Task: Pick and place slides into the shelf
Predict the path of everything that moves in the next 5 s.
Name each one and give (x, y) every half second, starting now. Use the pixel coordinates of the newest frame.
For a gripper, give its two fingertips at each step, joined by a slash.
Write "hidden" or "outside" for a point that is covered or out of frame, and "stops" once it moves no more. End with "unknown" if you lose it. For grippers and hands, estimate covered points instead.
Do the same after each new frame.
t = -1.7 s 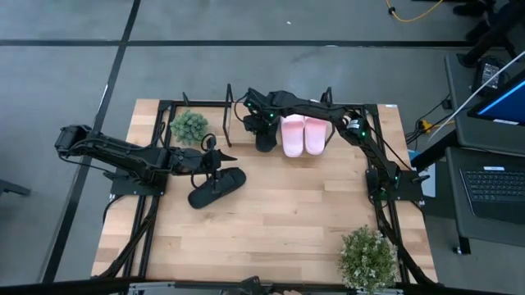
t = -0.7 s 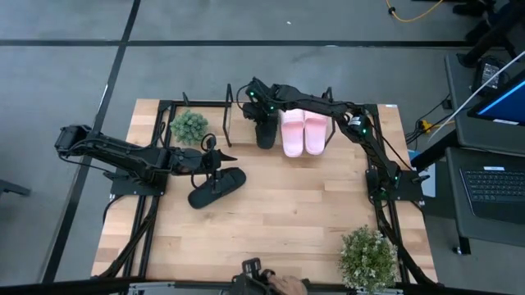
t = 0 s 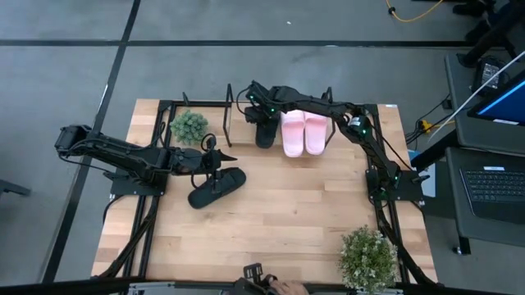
robot's left gripper: (237, 160)/(238, 167) (237, 160)/(238, 167) (231, 155)/(232, 163) (217, 163)/(217, 171) (211, 169)/(210, 177) (208, 174)/(208, 181) (207, 174)/(206, 181) (207, 171)/(208, 178) (208, 173)/(209, 179) (210, 173)/(211, 179) (213, 172)/(214, 178)
robot's right gripper: (256, 123)/(255, 123) (249, 126)/(249, 126) (250, 138)/(250, 138) (239, 164)/(239, 164) (230, 176)/(230, 176) (228, 182)/(228, 182) (235, 189)/(235, 188) stops

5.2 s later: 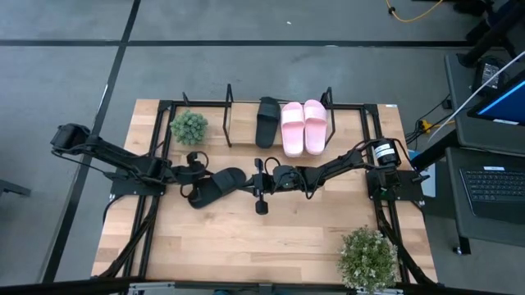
black slide sandal: (217, 188) (219, 176) (220, 163) (230, 161) (232, 154) (233, 155) (234, 156) (236, 157) stops
robot's left gripper: (214, 175)/(214, 178) (217, 165)/(217, 165) (212, 153)/(212, 153) (222, 152)/(222, 152) (222, 146)/(222, 146) (224, 146)/(224, 146) (227, 147)/(227, 147) (227, 147)/(227, 147) (230, 149)/(230, 149) stops
robot's right gripper: (237, 189)/(237, 188) (237, 189)/(237, 188) (238, 178)/(238, 178) (239, 173)/(239, 173) (243, 175)/(243, 173) (242, 166)/(245, 161) (240, 167)/(243, 162) (240, 167)/(243, 162) (240, 164)/(242, 159) (240, 164)/(243, 159) (244, 172)/(246, 168)

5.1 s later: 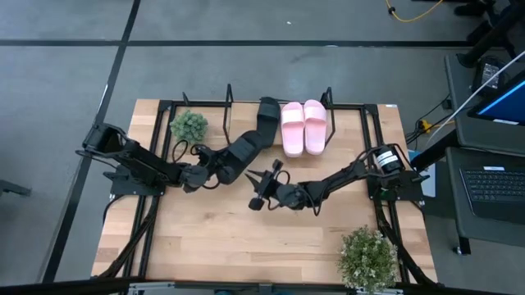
black slide sandal: (239, 157) (257, 157) (255, 148) (259, 148) (261, 150) (262, 150) (262, 150) (262, 151) (262, 152) (259, 160) (255, 152)
robot's left gripper: (232, 148)/(232, 148) (248, 147)/(248, 147) (247, 140)/(247, 140) (250, 138)/(250, 138) (251, 140)/(251, 140) (253, 141)/(253, 141) (253, 145)/(254, 145) (254, 147)/(254, 147) (252, 147)/(256, 152) (243, 154)/(247, 160) (231, 165)/(232, 165)
robot's right gripper: (245, 173)/(247, 169) (254, 169)/(256, 167) (258, 166)/(260, 164) (259, 164)/(267, 157) (260, 157)/(270, 149) (266, 154)/(273, 149) (268, 153)/(272, 150) (270, 152)/(270, 151) (269, 152)/(269, 152) (267, 154)/(267, 154) (263, 148)/(263, 148)

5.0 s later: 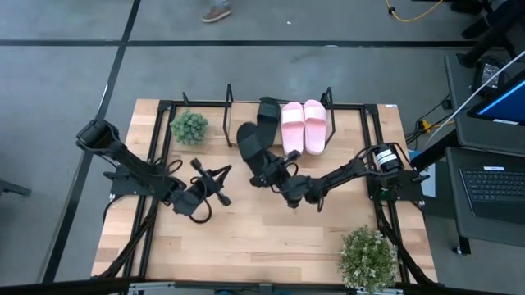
black slide sandal: (255, 152) (249, 132) (244, 117) (248, 113) (247, 115) (245, 117) stops
robot's left gripper: (231, 165)/(232, 165) (221, 168)/(221, 168) (214, 172)/(214, 172) (209, 175)/(209, 175) stops
robot's right gripper: (263, 148)/(263, 148) (258, 126)/(259, 126) (251, 109)/(251, 109) (253, 105)/(253, 105) (257, 106)/(257, 105) (253, 107)/(253, 107) (254, 107)/(254, 107) (253, 108)/(253, 108) (251, 109)/(251, 109) (248, 110)/(250, 109) (246, 112)/(250, 109)

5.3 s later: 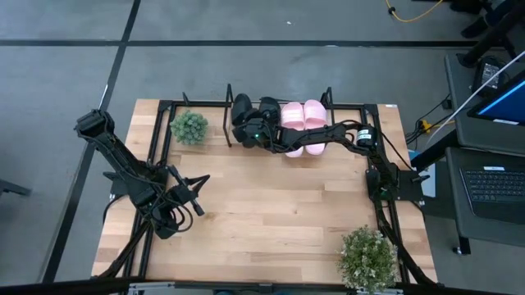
robot's left gripper: (210, 175)/(210, 175) (210, 175)/(210, 175) (210, 176)/(210, 176) (210, 176)/(210, 176) (210, 176)/(210, 176) (210, 177)/(210, 177) (202, 164)/(202, 164) (205, 173)/(205, 173) (213, 173)/(213, 173) (215, 169)/(215, 169) (215, 167)/(215, 167)
robot's right gripper: (245, 112)/(251, 109) (245, 114)/(251, 110) (246, 116)/(251, 112) (245, 119)/(250, 115) (236, 116)/(240, 111) (238, 130)/(238, 130) (256, 121)/(256, 121) (266, 154)/(266, 154) (267, 191)/(267, 191) (291, 182)/(291, 182) (308, 175)/(308, 175)

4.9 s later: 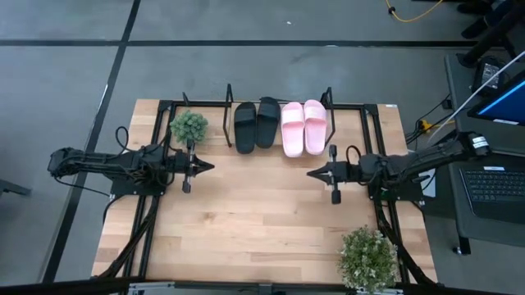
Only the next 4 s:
robot's right gripper: (306, 174)/(306, 174) (312, 174)/(312, 174) (314, 180)/(313, 179) (317, 182)/(317, 181) (331, 179)/(331, 179) stops

